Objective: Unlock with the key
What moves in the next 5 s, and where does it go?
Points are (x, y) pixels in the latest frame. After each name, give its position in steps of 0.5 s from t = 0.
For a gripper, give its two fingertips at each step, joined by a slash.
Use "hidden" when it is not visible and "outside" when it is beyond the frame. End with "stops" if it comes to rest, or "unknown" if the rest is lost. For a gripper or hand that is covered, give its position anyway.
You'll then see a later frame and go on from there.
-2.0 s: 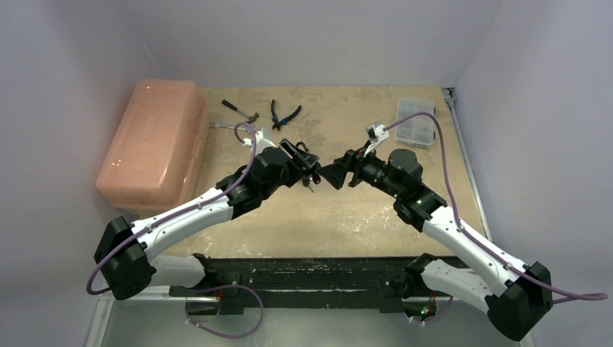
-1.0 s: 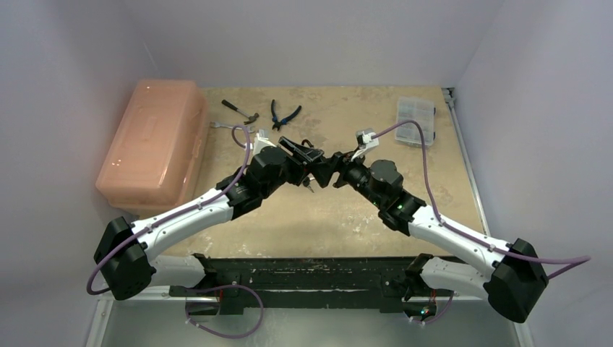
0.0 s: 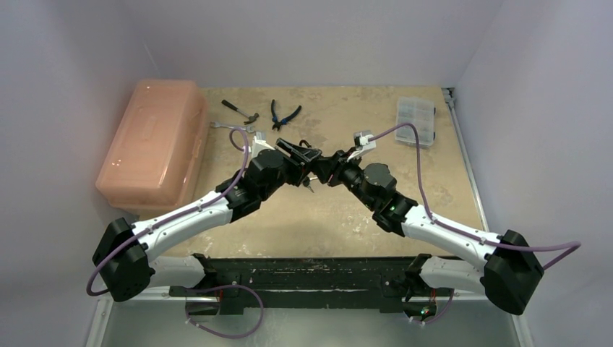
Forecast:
black padlock: (310, 156) (316, 168) (321, 180) (320, 182) (319, 185) (319, 187) (318, 191) (319, 193) (317, 197) (315, 201) (314, 202)
robot's left gripper: (314, 164)/(319, 152) (292, 160)/(300, 143) (285, 167)/(292, 163) (306, 170)/(310, 169) (313, 176)/(314, 175) (315, 182)/(318, 179) (312, 184)/(320, 179) (296, 173)/(307, 188) (294, 180)/(303, 212) (303, 180)/(307, 205) (308, 193)/(309, 197)
robot's right gripper: (312, 160)/(319, 158) (318, 173)/(325, 170) (328, 185)/(332, 182) (328, 188)/(330, 185) (325, 187)/(328, 184) (325, 193)/(329, 188) (325, 196)/(329, 189) (324, 199)/(327, 191) (325, 194)/(329, 189) (322, 203)/(326, 198) (322, 203)/(325, 198)

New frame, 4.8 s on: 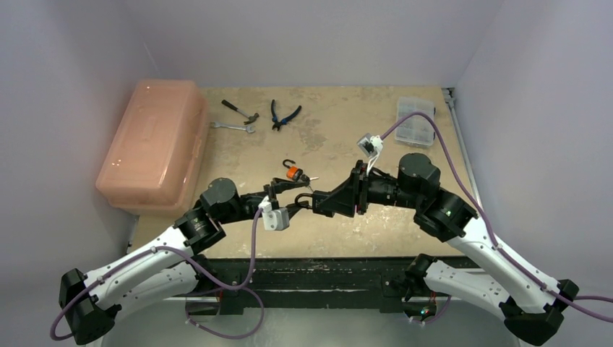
black padlock: (314, 202) (314, 202) (314, 205) (316, 209) (319, 209) (325, 200) (331, 185) (329, 168) (324, 162) (327, 163) (330, 165)
robot's left gripper: (307, 186)/(309, 201) (309, 197)/(309, 200) (312, 209)/(312, 211) (319, 217)/(318, 219) (317, 207)/(312, 242) (287, 181)/(300, 211) (272, 174)/(292, 197) (271, 174)/(292, 197) stops
robot's right gripper: (321, 204)/(324, 199) (321, 203)/(324, 198) (318, 203)/(321, 197) (323, 210)/(324, 201) (319, 205)/(322, 195) (324, 195)/(330, 191) (333, 174)/(339, 176) (330, 158)/(335, 161) (326, 153)/(331, 157) (330, 149)/(342, 160) (342, 140)/(360, 148)

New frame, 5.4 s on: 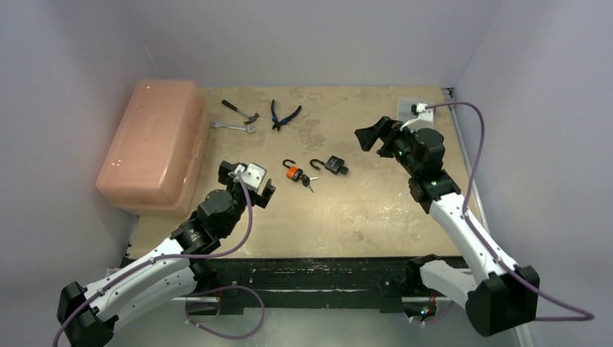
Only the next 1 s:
robot's left gripper: (242, 164)/(270, 178) (202, 160)/(235, 161) (198, 161)/(231, 160)
robot's right gripper: (358, 130)/(379, 134) (378, 147)/(399, 146) (376, 163)/(395, 163)

